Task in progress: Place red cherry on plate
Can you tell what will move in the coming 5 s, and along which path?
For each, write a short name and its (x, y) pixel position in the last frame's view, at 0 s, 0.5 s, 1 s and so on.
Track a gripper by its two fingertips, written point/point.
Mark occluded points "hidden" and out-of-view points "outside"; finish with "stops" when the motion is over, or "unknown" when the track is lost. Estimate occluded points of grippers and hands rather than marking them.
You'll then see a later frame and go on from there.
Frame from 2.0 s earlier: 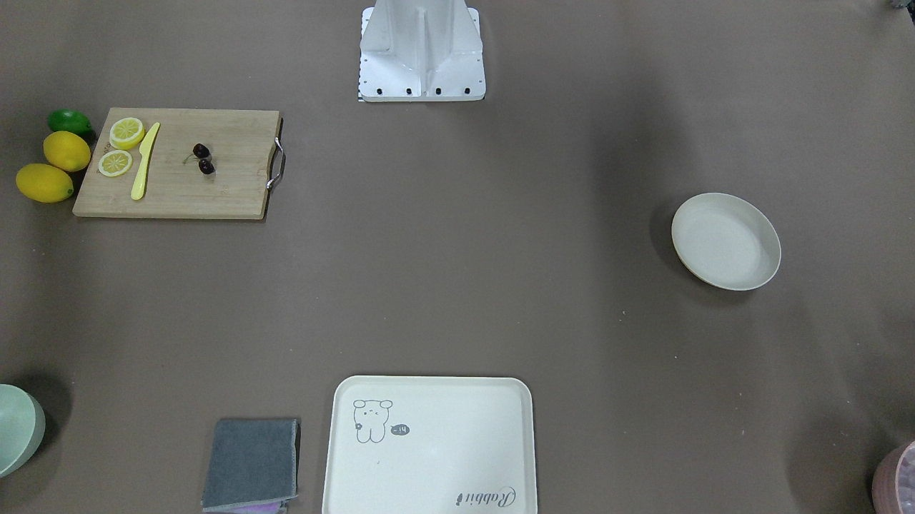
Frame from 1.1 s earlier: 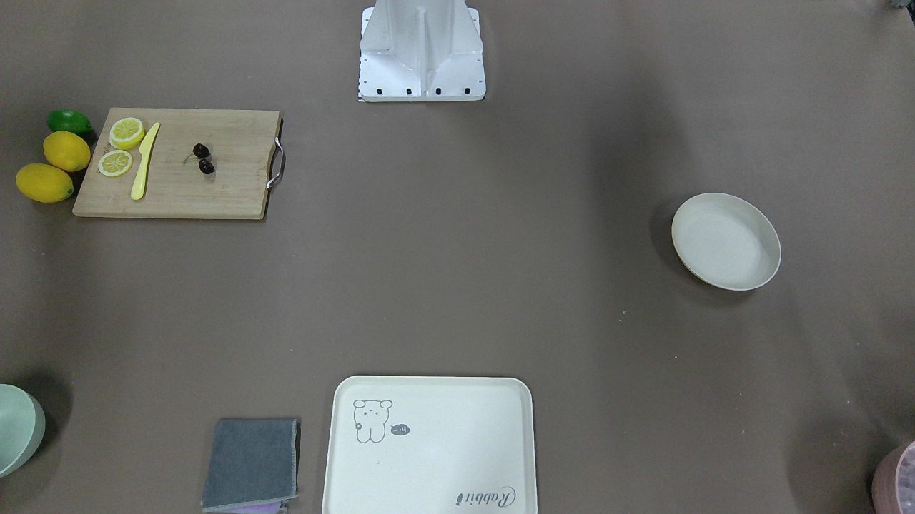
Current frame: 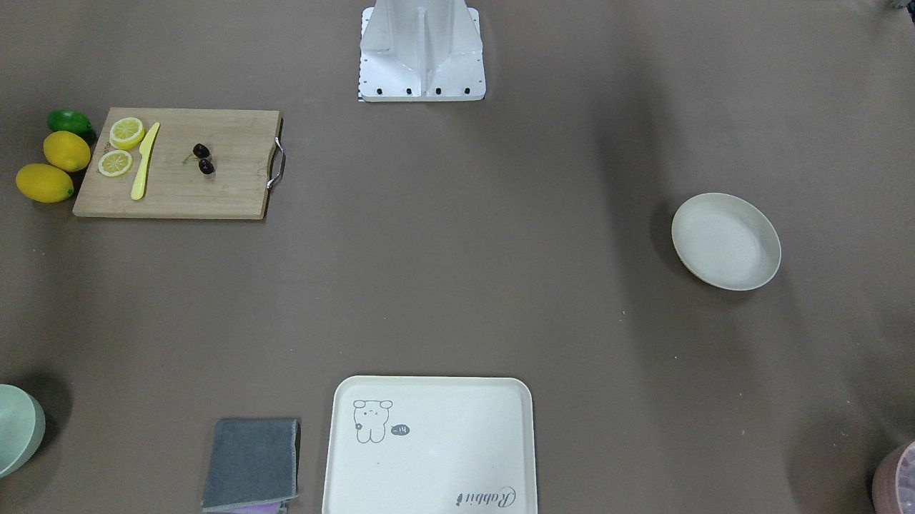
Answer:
round white plate: (726, 241) (726, 241) (726, 241) (726, 241) (726, 241) (726, 241) (726, 241) (726, 241) (727, 240) (728, 239) (711, 226)
robot's left gripper: outside/(897, 127) (890, 172)/(868, 152) (881, 217)/(856, 200) (846, 248)/(813, 234) (818, 252)/(785, 238) (814, 252)/(781, 236) (789, 255)/(755, 241) (781, 255)/(749, 242) (776, 255)/(749, 243) (763, 251)/(759, 249) (756, 248)/(754, 247)

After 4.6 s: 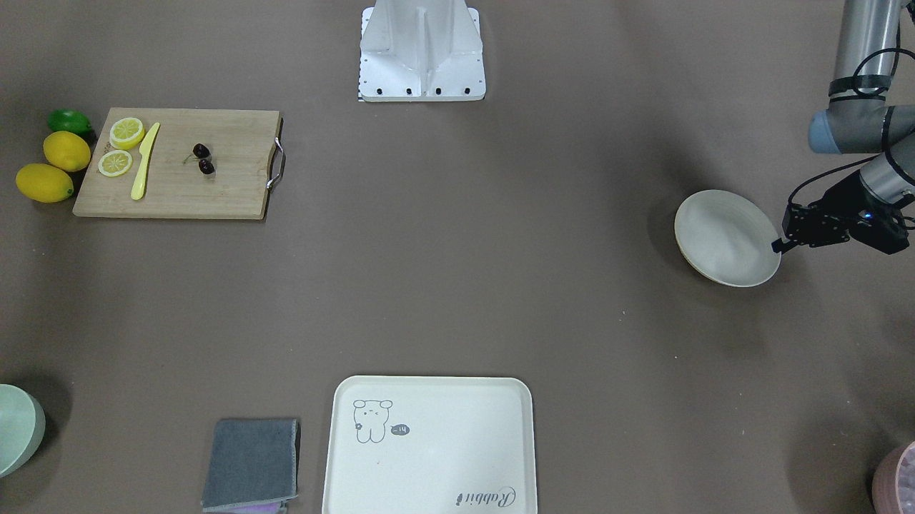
round white plate: (728, 238) (705, 221) (668, 203) (600, 187) (542, 185) (490, 190) (438, 196) (422, 201) (419, 205) stops
robot's left gripper: (762, 250)/(761, 249) (747, 243)/(746, 242) (718, 209)/(717, 209) (669, 186)/(667, 185) (581, 189)/(580, 189) (527, 195)/(525, 195) (488, 195)/(487, 195) (472, 201)/(470, 201) (473, 210)/(469, 209) (494, 214)/(459, 208) (554, 211)/(511, 203)

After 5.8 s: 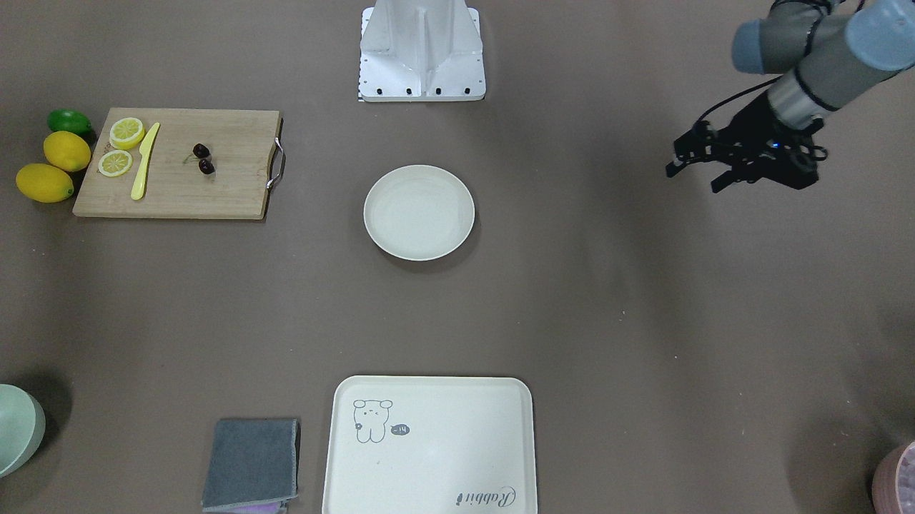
robot's left gripper: (766, 187)/(729, 170) (863, 189)/(830, 174) (893, 180)/(861, 168) (901, 172)/(869, 161) stops
robot's right gripper: outside outside outside (101, 152)/(31, 156) (164, 154)/(105, 158) (191, 166)/(140, 171) (201, 167)/(153, 170) (217, 159)/(173, 162) (216, 159)/(191, 161) (202, 160)/(195, 161) (193, 151)/(188, 152)

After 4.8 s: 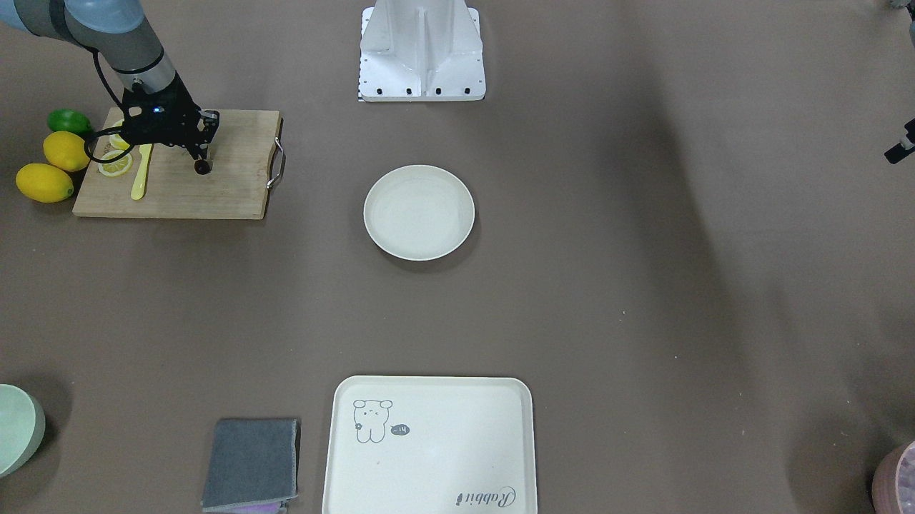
pair of dark red cherries: (200, 158) (198, 145) (213, 134) (268, 129) (340, 140) (387, 158) (401, 175) (414, 191) stops
robot's right gripper: (200, 157)/(195, 158) (179, 138)/(173, 139) (202, 108)/(196, 108) (263, 101)/(256, 101) (346, 120)/(340, 120) (391, 148)/(386, 148) (398, 161)/(393, 160) (413, 180)/(408, 179) (418, 196)/(408, 194) (431, 199)/(393, 193) (414, 191)/(363, 185)

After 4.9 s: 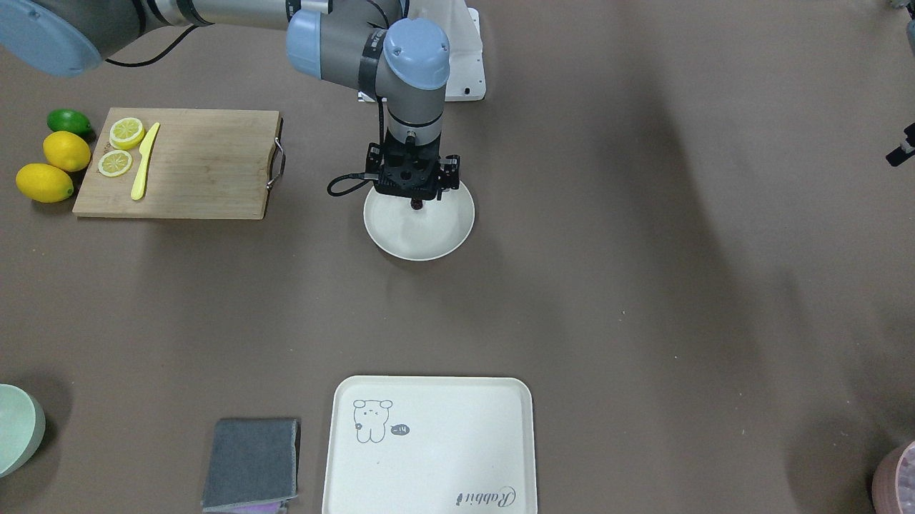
robot's left gripper: (906, 173)/(871, 165) (903, 173)/(869, 164) (901, 171)/(867, 162) (887, 164)/(854, 152) (845, 141)/(809, 127) (840, 140)/(802, 131) (855, 132)/(818, 127) (882, 183)/(847, 183) outside/(885, 197) outside/(895, 202) outside/(896, 201)
robot's right gripper: (425, 195)/(376, 189) (306, 175)/(246, 171) (154, 171)/(84, 172) (9, 152)/outside outside outside outside outside outside outside outside

